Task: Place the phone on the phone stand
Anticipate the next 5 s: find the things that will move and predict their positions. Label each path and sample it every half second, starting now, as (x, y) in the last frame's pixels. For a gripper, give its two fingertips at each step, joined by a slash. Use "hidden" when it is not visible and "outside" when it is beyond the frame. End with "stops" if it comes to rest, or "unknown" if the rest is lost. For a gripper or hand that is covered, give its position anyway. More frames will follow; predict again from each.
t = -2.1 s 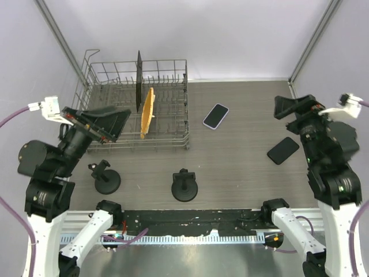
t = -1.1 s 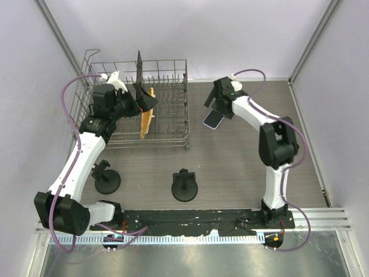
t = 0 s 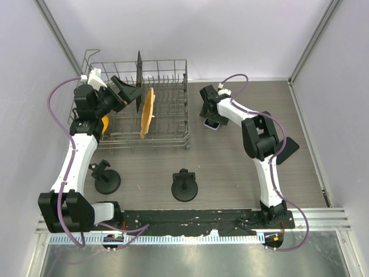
phone in lavender case: (216, 117) (223, 132) (233, 155) (229, 158) (222, 152) (220, 146) (214, 145) (204, 149) (202, 151) (203, 152) (207, 155)
robot's left gripper: (131, 98)/(142, 89) (138, 101)/(150, 93) (153, 105)/(166, 101) (159, 109)/(174, 108) (180, 122)/(194, 122) (190, 136)/(205, 137) (192, 136)/(207, 137) (194, 137)/(206, 138) (201, 140)/(203, 140) (204, 140)/(206, 141) (208, 145)/(209, 146)
robot's right gripper: (208, 118)/(223, 124) (216, 132)/(231, 137) (224, 160)/(240, 164) (223, 163)/(238, 167) (215, 155)/(227, 161) (215, 151)/(226, 155) (209, 151)/(219, 153) (200, 156)/(210, 156) (195, 158)/(207, 158) (197, 162)/(211, 158) (201, 170)/(214, 160)

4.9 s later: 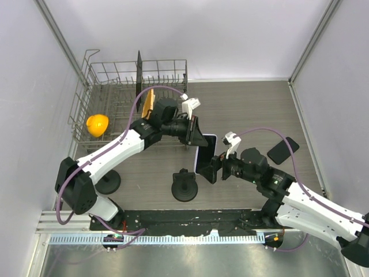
phone in lavender case: (206, 154) (211, 161) (209, 165) (208, 166) (207, 167) (200, 159) (181, 139) (165, 140) (165, 140) (167, 141) (168, 143)
black phone stand: (184, 185) (184, 185) (184, 185) (184, 185) (184, 185) (184, 185) (184, 185) (184, 185) (184, 185) (184, 185) (183, 178)
robot's left gripper: (207, 144)/(208, 144) (213, 150)/(214, 151) (213, 153)/(213, 155) (218, 155)/(219, 157) (217, 157)/(218, 160) (215, 153)/(215, 155) (173, 118)/(175, 120) (167, 128)/(169, 129) (166, 127)/(169, 129) (169, 129)/(171, 130) (170, 130)/(173, 131)
robot's right gripper: (200, 171)/(212, 162) (203, 165)/(213, 157) (205, 167)/(205, 166) (204, 169)/(204, 167) (203, 169)/(203, 167) (203, 167)/(206, 159) (204, 163)/(214, 155) (190, 179)/(202, 171) (188, 183)/(197, 177) (189, 181)/(195, 176) (194, 172)/(195, 171)

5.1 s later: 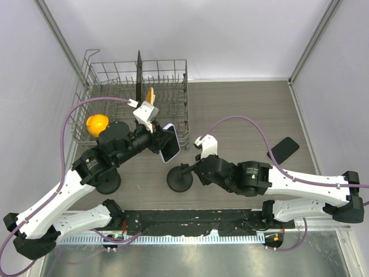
phone in lavender case: (168, 143) (178, 161) (188, 177) (193, 180) (195, 179) (195, 179) (195, 176) (197, 173) (200, 174) (204, 174) (203, 175)
black phone stand: (183, 177) (187, 173) (185, 179) (183, 183) (180, 186) (180, 187) (182, 185) (190, 174) (205, 157) (205, 170) (202, 176)
robot's left gripper: (172, 131)/(174, 132) (184, 149)/(185, 152) (193, 169)/(192, 172) (200, 173)/(199, 176) (202, 173)/(201, 176) (203, 174)/(202, 177) (203, 173)/(202, 176) (199, 156)/(200, 159) (201, 161)/(203, 164) (203, 167)/(205, 170) (208, 165)/(210, 168)
robot's right gripper: (197, 169)/(197, 169) (203, 161)/(204, 160) (196, 166)/(197, 165) (193, 168)/(194, 167) (192, 169)/(193, 168) (192, 171)/(192, 170) (193, 169)/(194, 169) (200, 158)/(201, 157) (210, 163)/(212, 163) (210, 173)/(211, 173) (213, 173)/(214, 173)

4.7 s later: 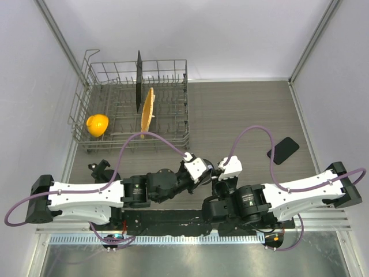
phone in lavender case: (205, 174) (202, 175) hidden hidden (188, 175) (187, 182) (186, 184) (186, 185) (189, 175) (191, 166) (191, 165)
black phone stand: (204, 173) (201, 178) (183, 166) (180, 168) (187, 182) (187, 191) (187, 194) (187, 194) (189, 184) (190, 177) (191, 176)
robot's left gripper: (206, 165)/(208, 168) (206, 166)/(208, 169) (192, 143)/(195, 144) (187, 148)/(189, 150) (196, 171)/(197, 174) (195, 178)/(195, 181) (195, 178)/(195, 181) (192, 173)/(193, 176) (198, 165)/(199, 168) (198, 159)/(199, 161) (198, 158)/(199, 160)
robot's right gripper: (212, 172)/(214, 172) (211, 174)/(212, 174) (185, 199)/(197, 193) (210, 158)/(221, 157) (201, 169)/(210, 159) (200, 187)/(202, 172) (191, 191)/(191, 178) (184, 184)/(187, 179) (185, 178)/(200, 167) (193, 182)/(207, 171) (186, 183)/(201, 170)

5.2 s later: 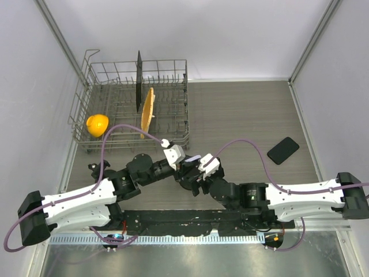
phone in lavender case: (191, 166) (196, 163) (197, 163) (198, 162) (199, 161) (199, 161) (199, 160) (199, 158) (199, 157) hidden (263, 91)
black phone stand: (191, 175) (191, 175) (192, 175) (192, 175) (193, 174) (193, 174) (193, 173) (192, 172) (197, 168) (236, 145) (256, 112)
robot's left gripper: (198, 158)/(200, 161) (188, 144)/(200, 163) (170, 134)/(185, 155) (173, 136)/(189, 156) (172, 136)/(188, 156) (172, 137)/(188, 158) (175, 138)/(190, 160) (170, 136)/(186, 157) (157, 131)/(176, 150) (155, 129)/(174, 148) (159, 132)/(178, 150)
robot's right gripper: (188, 177)/(204, 165) (191, 180)/(206, 167) (186, 168)/(204, 159) (188, 166)/(208, 158) (185, 164)/(206, 155) (184, 165)/(206, 155) (189, 164)/(210, 155) (185, 159)/(205, 149) (185, 155)/(203, 147) (229, 122)/(250, 122) (261, 79)/(279, 85)

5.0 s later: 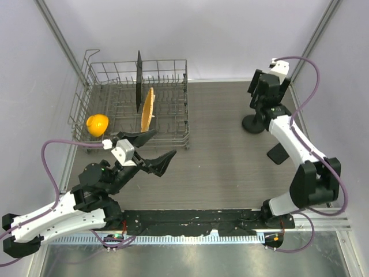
phone in lavender case: (262, 93) (270, 69) (269, 64) stops
black phone stand: (255, 115) (265, 87) (262, 80) stops
robot's left gripper: (159, 131)/(177, 150) (166, 134)/(183, 152) (170, 135)/(188, 153) (170, 135)/(187, 153) (169, 135)/(187, 153) (171, 136)/(188, 155) (172, 137)/(189, 156) (174, 138)/(190, 157) (174, 138)/(190, 157) (175, 138)/(191, 158) (170, 135)/(188, 153)
robot's right gripper: (258, 83)/(276, 89) (274, 56)/(290, 62) (262, 54)/(278, 56) (259, 55)/(276, 55) (261, 56)/(278, 57) (263, 59)/(279, 60) (258, 58)/(275, 58) (257, 57)/(275, 56) (258, 53)/(276, 53) (265, 37)/(285, 38) (234, 105)/(253, 108)

